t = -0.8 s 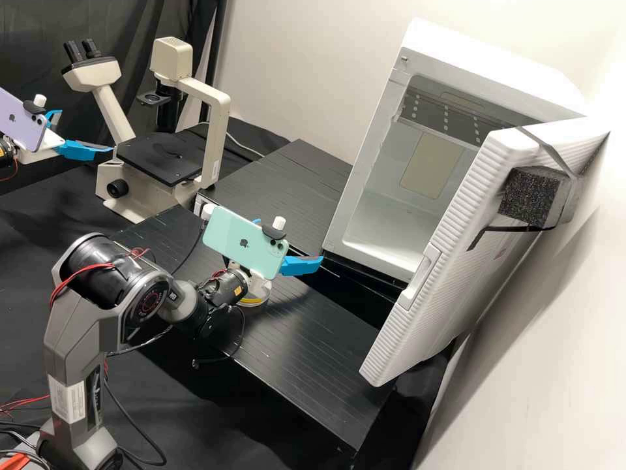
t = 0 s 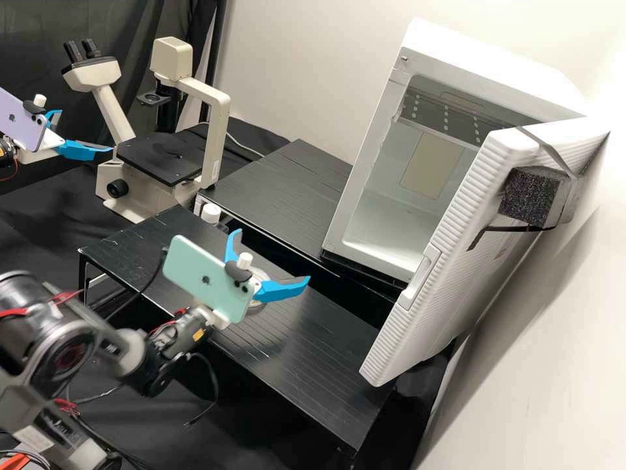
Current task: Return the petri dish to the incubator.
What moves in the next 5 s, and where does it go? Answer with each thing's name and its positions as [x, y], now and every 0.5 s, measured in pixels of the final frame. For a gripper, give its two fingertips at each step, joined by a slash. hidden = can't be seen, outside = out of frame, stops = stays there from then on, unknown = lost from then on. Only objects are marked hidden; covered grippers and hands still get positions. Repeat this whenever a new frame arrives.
clear petri dish: [248, 286] [248, 286] [248, 286] [248, 286] [246, 284] [242, 280] [243, 280] [277, 290] [359, 258] [406, 238] [413, 239]
robot's right gripper: [304, 284]/[237, 236] [281, 292]/[211, 250] [275, 305]/[205, 266] [262, 297]/[214, 273] [263, 298]/[215, 273] [260, 295]/[211, 270] [259, 293]/[211, 267] [295, 308]/[250, 275] [383, 278]/[340, 242] [430, 253]/[388, 219] [435, 246]/[395, 215]

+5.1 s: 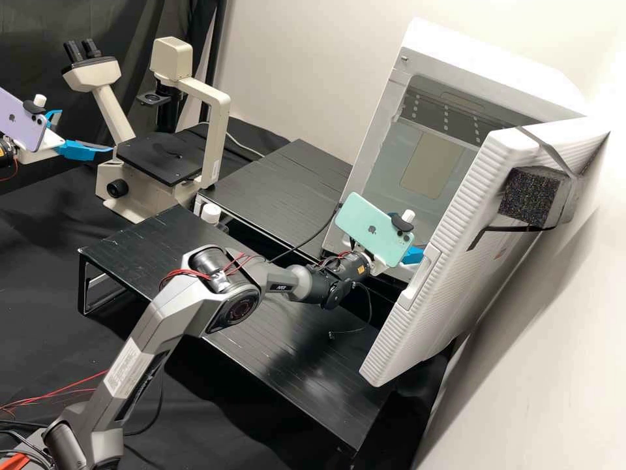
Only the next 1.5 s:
robot's right gripper: [434, 248]/[396, 217] [438, 253]/[401, 222] [441, 258]/[387, 214] [435, 263]/[380, 217]

